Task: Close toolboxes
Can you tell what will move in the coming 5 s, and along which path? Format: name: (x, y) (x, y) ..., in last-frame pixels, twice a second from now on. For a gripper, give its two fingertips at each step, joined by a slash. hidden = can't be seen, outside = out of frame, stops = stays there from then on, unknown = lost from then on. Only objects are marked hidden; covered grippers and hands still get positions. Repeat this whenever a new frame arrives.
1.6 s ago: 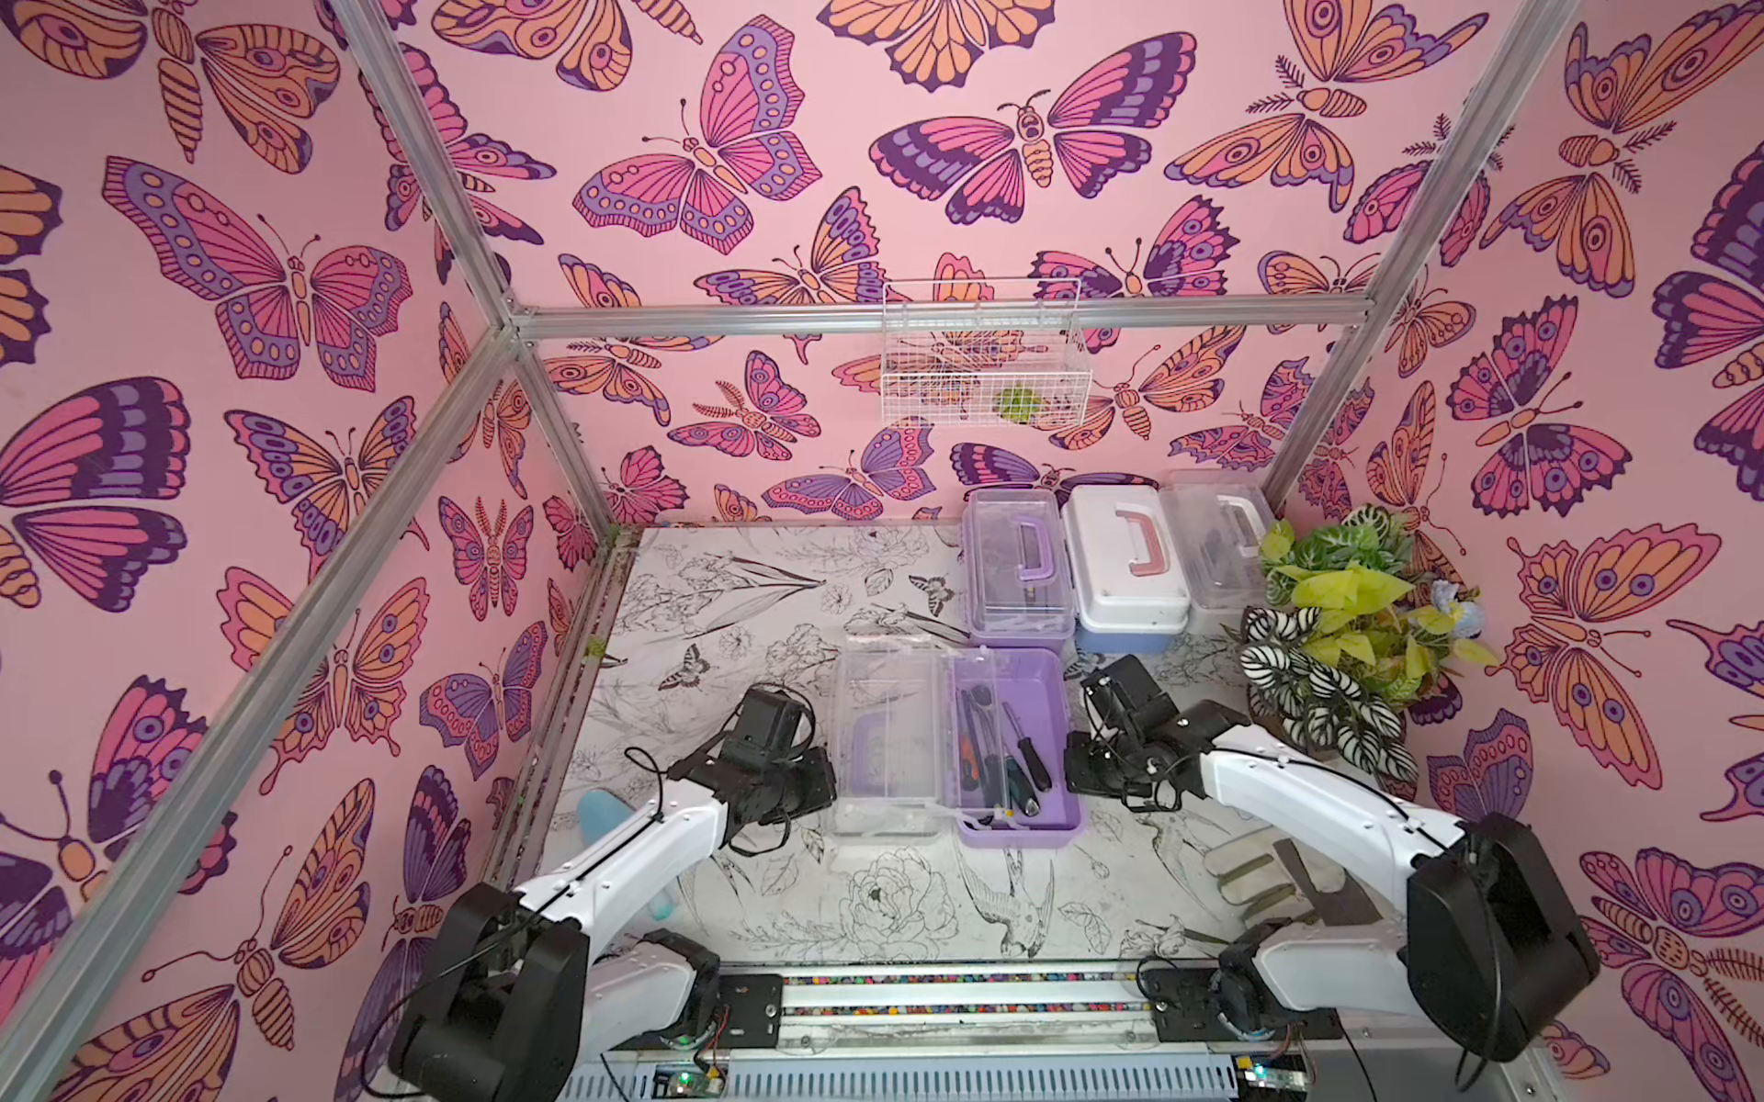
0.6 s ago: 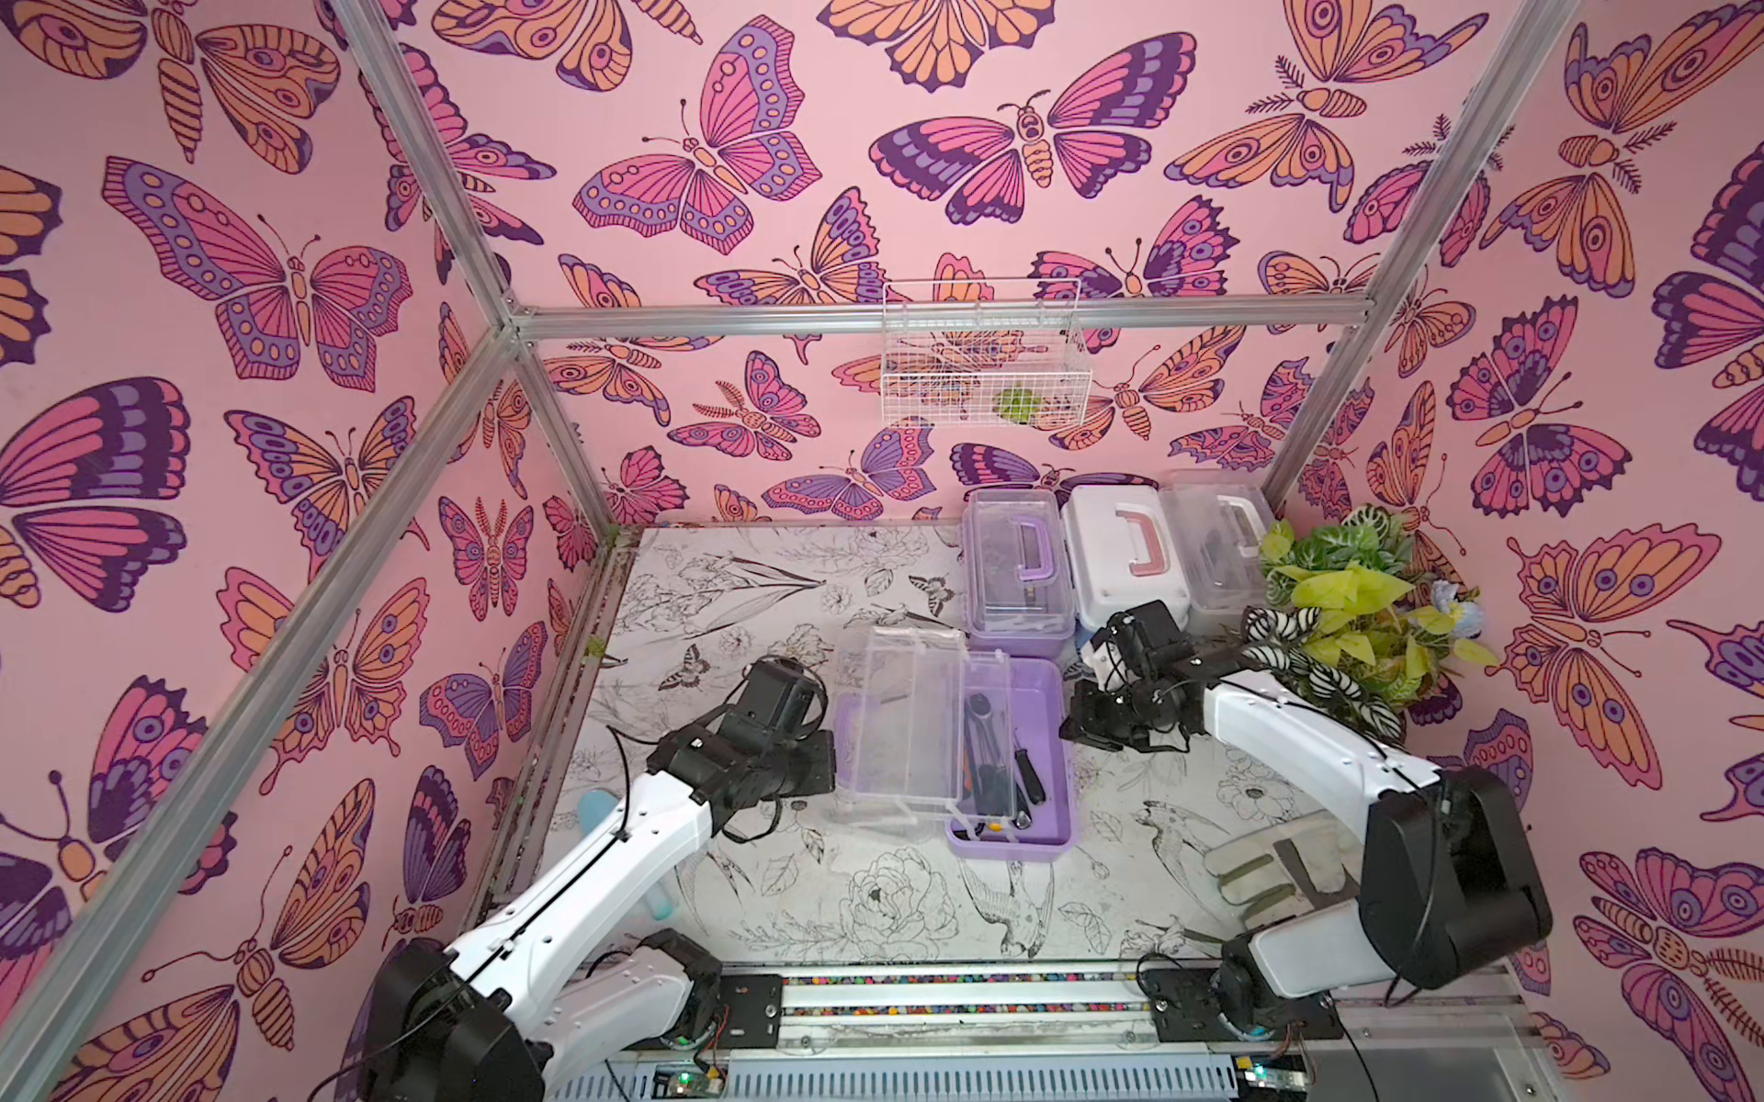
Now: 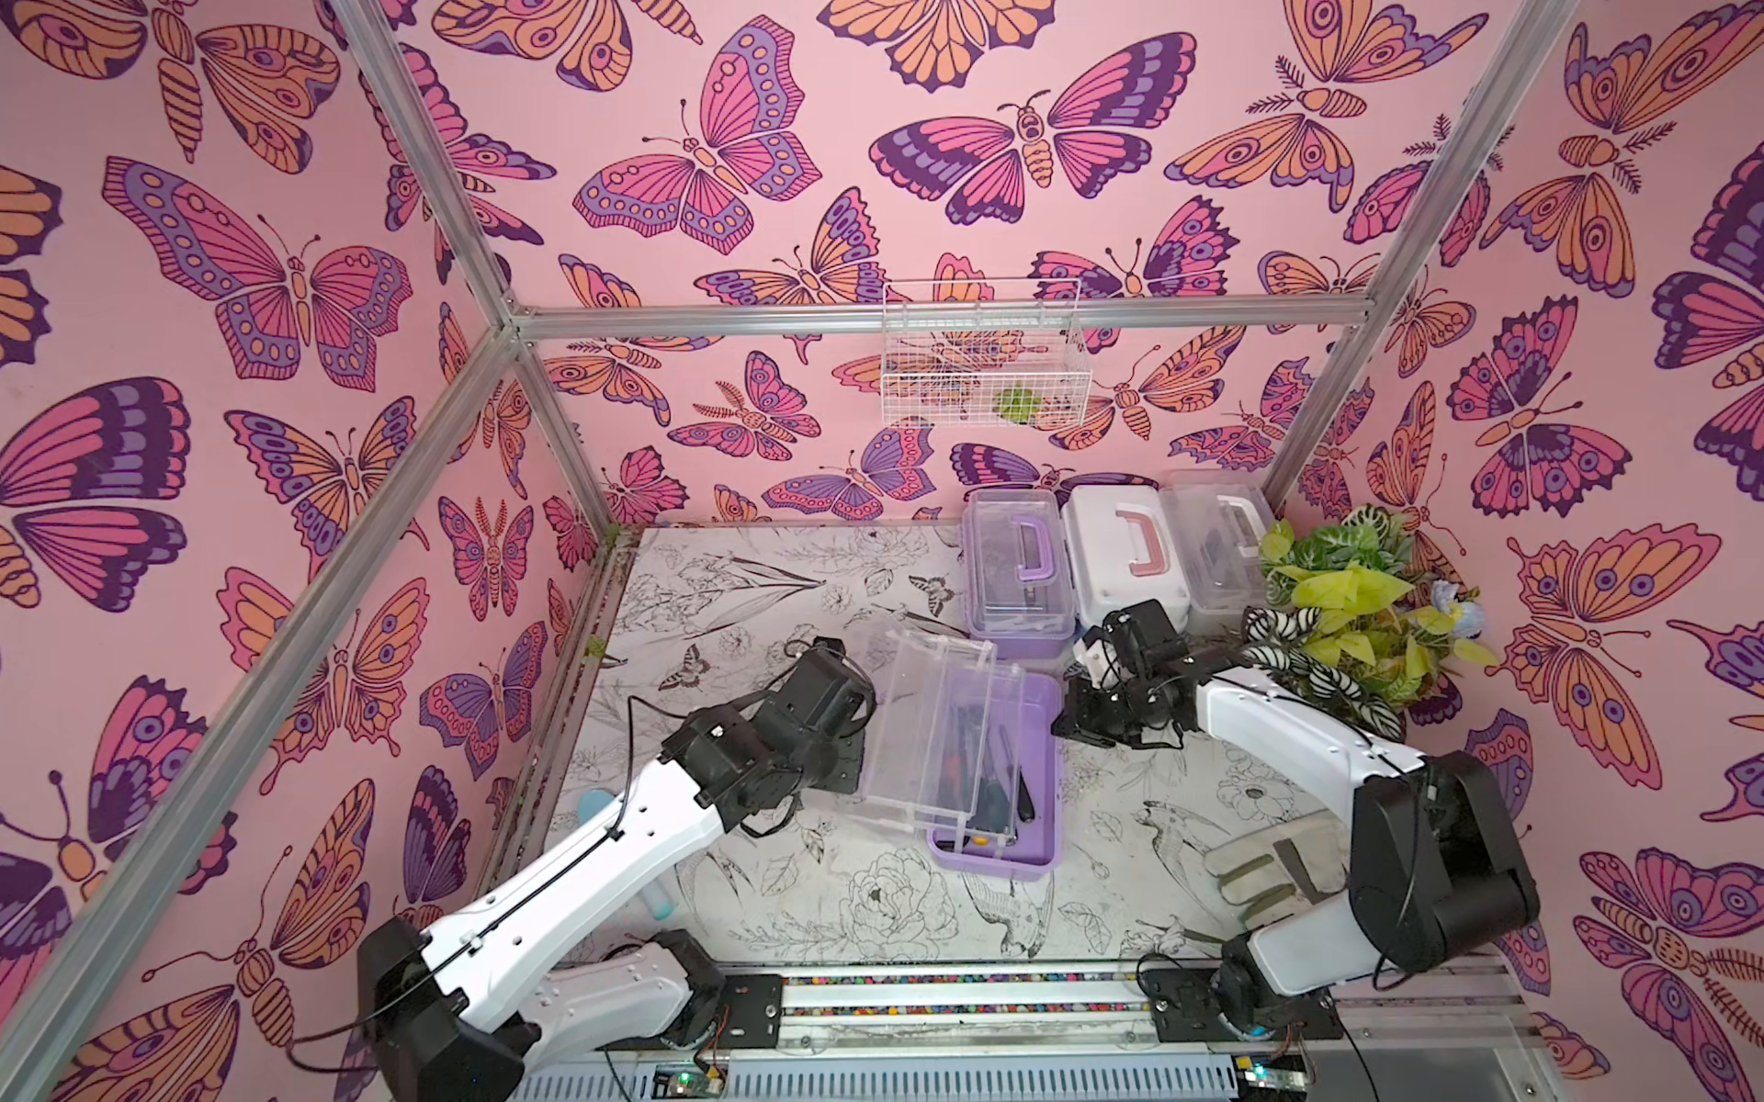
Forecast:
purple toolbox with clear lid: (954, 749) (965, 752) (976, 755) (980, 761) (981, 764) (981, 766) (966, 769) (933, 749) stops
robot's left gripper: (837, 745)/(840, 745) (918, 728)/(947, 741) (987, 753)/(1022, 775) (992, 748)/(1029, 771) (925, 722)/(995, 748) (932, 732)/(999, 755) (926, 722)/(979, 734) (877, 717)/(924, 714) (863, 722)/(908, 715) stops
robot's right gripper: (1051, 730)/(1056, 731) (1045, 725)/(1049, 726) (1039, 724)/(1042, 726) (1051, 736)/(1055, 737) (1076, 733)/(1085, 737) (1078, 758)/(1093, 765) (1072, 765)/(1088, 773) (1035, 767)/(1053, 775) (999, 765)/(1009, 771) (989, 764)/(992, 766) (1010, 770)/(1011, 770)

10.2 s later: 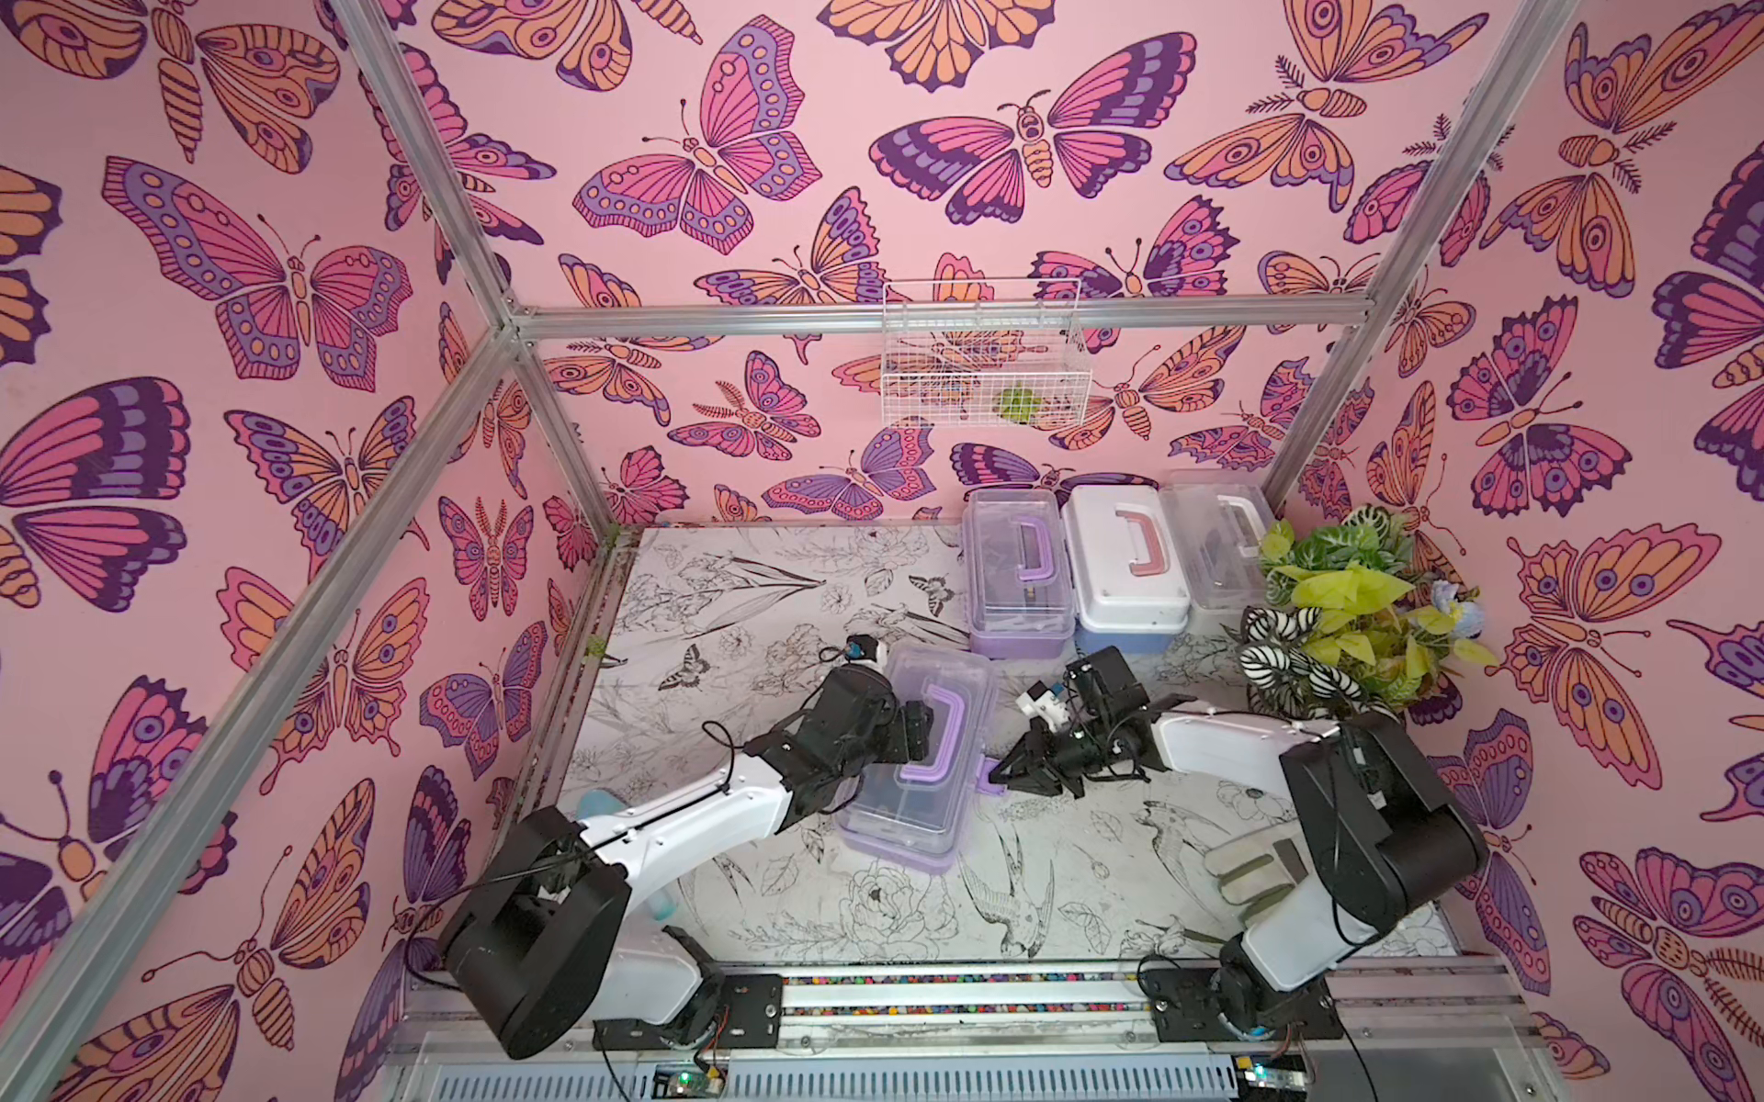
robot's left gripper: (878, 718)/(931, 719) (876, 726)/(930, 726) (873, 727)/(932, 727) (867, 744)/(932, 743) (866, 753)/(931, 753) (865, 755)/(930, 755) (870, 740)/(925, 738) (858, 724)/(903, 714) stops

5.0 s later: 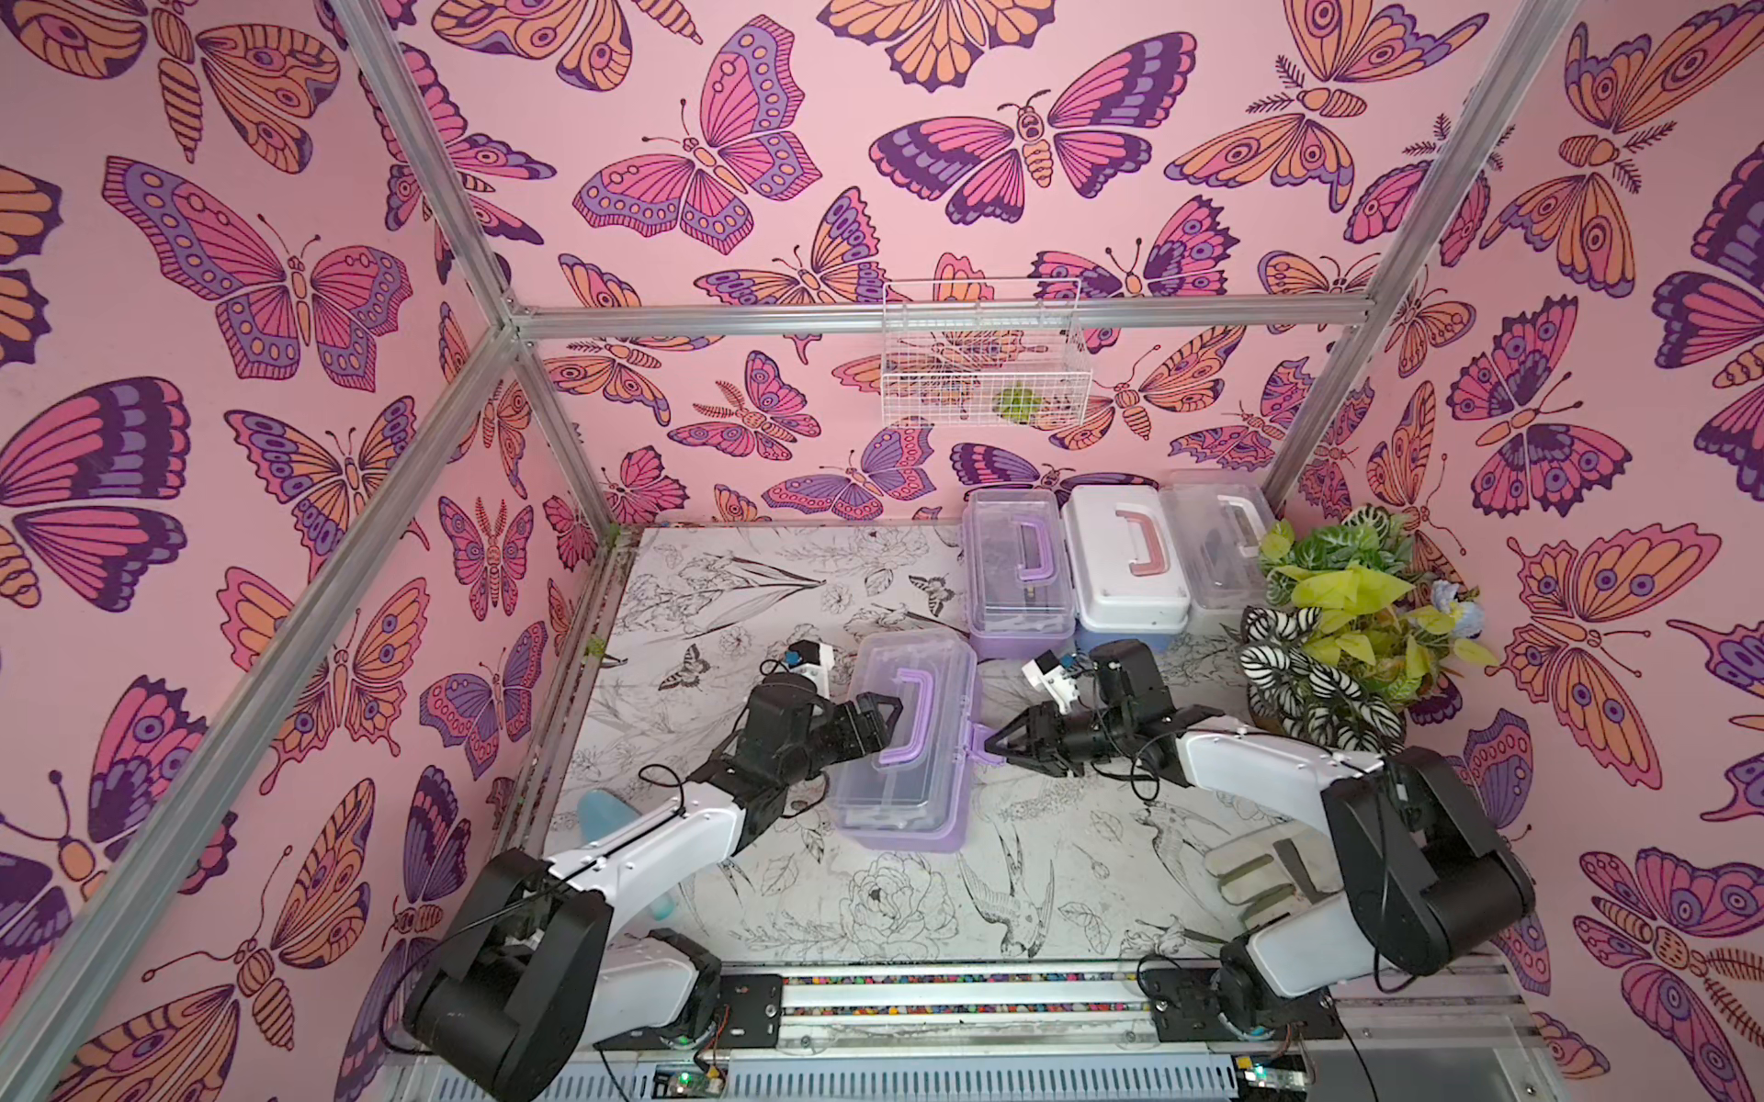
robot's left gripper: (856, 721)/(899, 710) (857, 722)/(901, 711) (861, 739)/(914, 730) (862, 744)/(922, 736) (863, 745)/(924, 737) (865, 744)/(928, 737) (865, 744)/(928, 738) (865, 744)/(928, 738) (865, 744)/(929, 738) (867, 744)/(928, 738) (852, 727)/(911, 720)
robot's right gripper: (987, 747)/(997, 755) (986, 748)/(992, 752) (987, 743)/(996, 749) (984, 745)/(992, 750) (982, 756)/(991, 761) (980, 759)/(991, 763) (986, 772)/(998, 775) (981, 769)/(991, 772) (978, 768)/(986, 771) (975, 775)/(983, 779) (946, 785)/(952, 790)

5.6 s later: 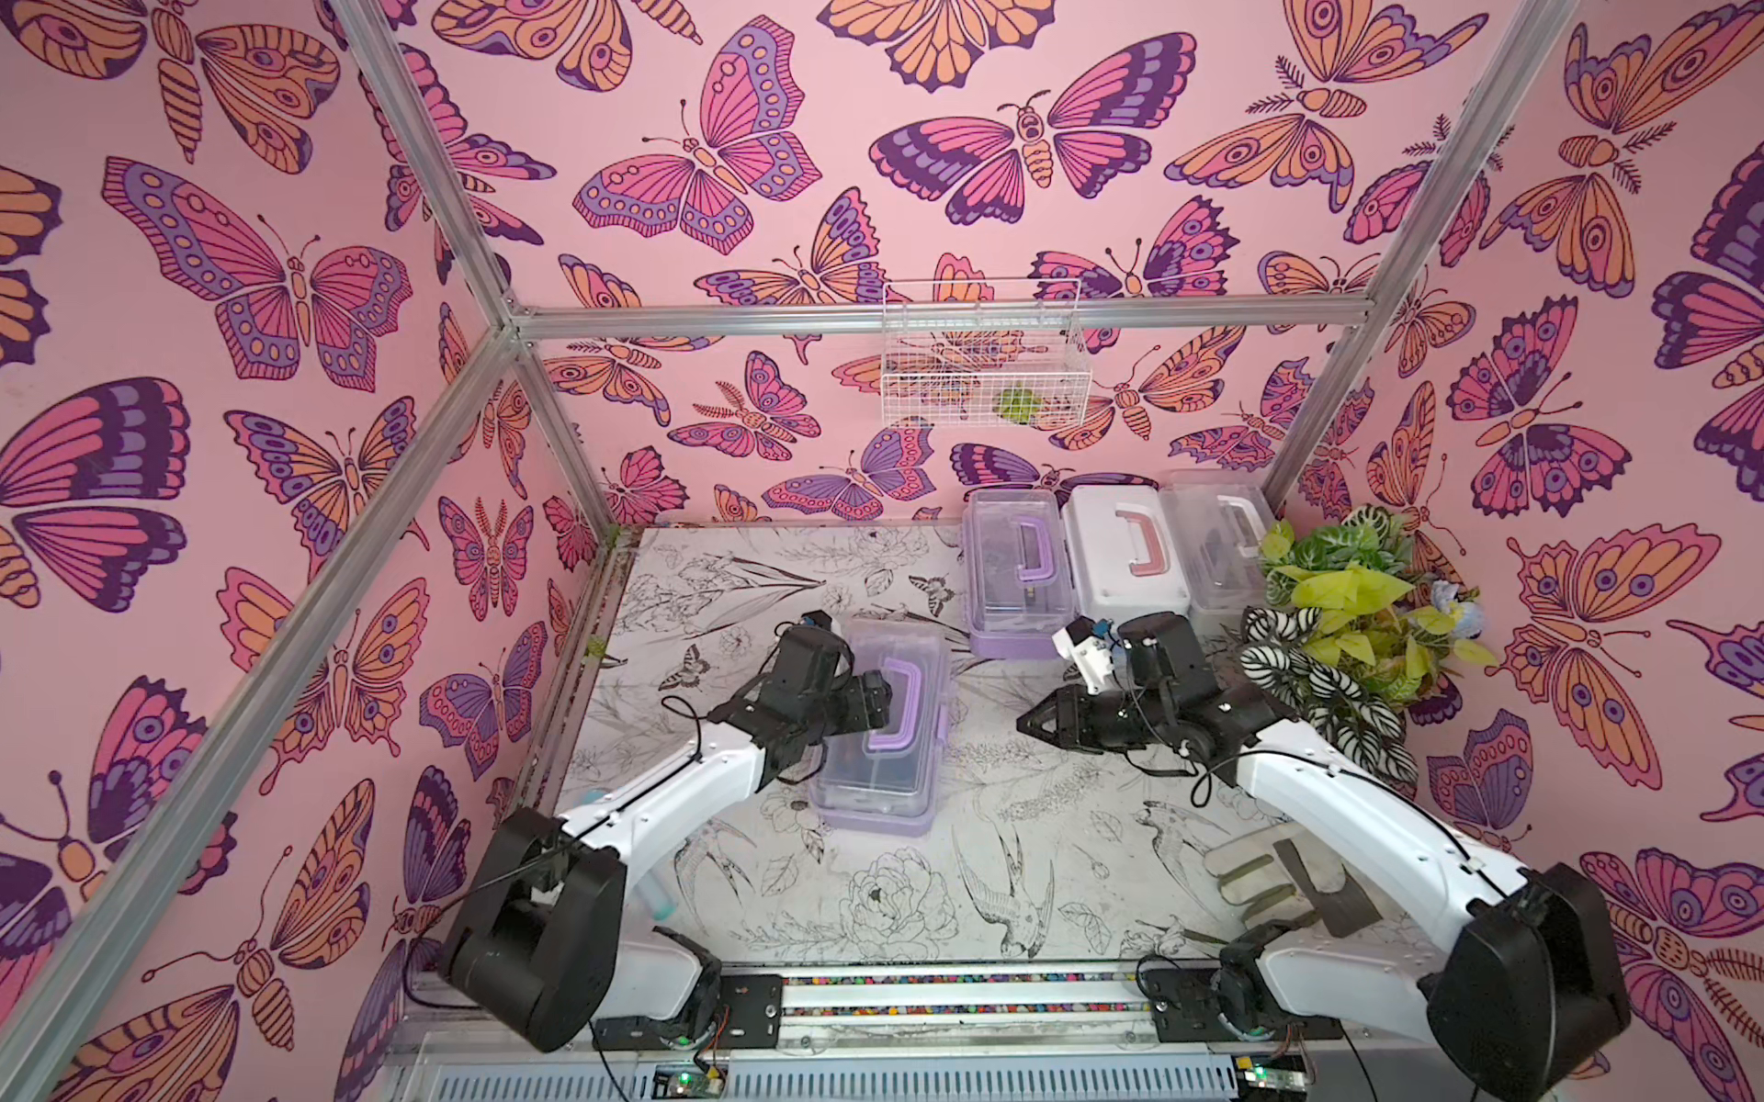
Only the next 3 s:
purple toolbox with clear lid: (885, 733) (876, 624) (910, 588) stops
robot's left gripper: (835, 702)/(888, 694) (833, 598)/(879, 587) (878, 565)/(922, 551) (864, 578)/(923, 567) (710, 643)/(786, 642) (679, 699)/(748, 693) (677, 677)/(745, 670)
robot's right gripper: (1018, 723)/(1029, 726) (1041, 743)/(1053, 745) (1054, 752)/(1067, 754) (1068, 729)/(1097, 734) (1120, 691)/(1190, 690) (1131, 687)/(1199, 684) (1152, 668)/(1217, 673)

